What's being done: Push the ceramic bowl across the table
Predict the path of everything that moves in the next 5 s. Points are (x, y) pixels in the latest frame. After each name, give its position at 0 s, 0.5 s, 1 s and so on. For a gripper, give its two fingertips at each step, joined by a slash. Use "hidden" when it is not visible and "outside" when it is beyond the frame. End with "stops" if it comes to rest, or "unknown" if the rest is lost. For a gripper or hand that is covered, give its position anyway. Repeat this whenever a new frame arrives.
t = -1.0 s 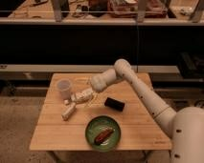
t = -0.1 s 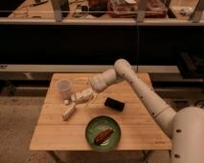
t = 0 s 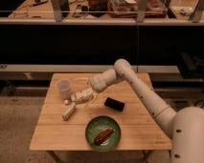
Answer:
robot's right gripper: (85, 105)/(73, 84) (85, 105)/(73, 84) (94, 104)/(80, 85) (125, 105)/(101, 94) (130, 105)/(105, 95) (150, 119)/(124, 111) (151, 121)/(126, 113) (147, 131)/(138, 127) (137, 135)/(135, 134) (126, 134)/(124, 134) (121, 134)/(120, 134)

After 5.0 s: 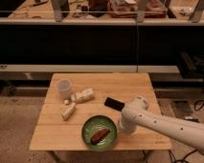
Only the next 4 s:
green ceramic bowl: (99, 133) (98, 133) (92, 132) (84, 132) (75, 133) (67, 133) (61, 134) (55, 134) (52, 134)
brown sausage-shaped food: (100, 136) (99, 136) (93, 136) (85, 136) (76, 136) (68, 137) (62, 137) (57, 137) (54, 137)
robot's right gripper: (121, 134)/(120, 134) (120, 135)/(118, 135) (114, 137)/(113, 136) (107, 134)/(106, 134) (97, 132)/(96, 132) (90, 134)/(88, 134) (83, 134)/(82, 134) (76, 134)/(75, 134) (79, 133)/(77, 133)

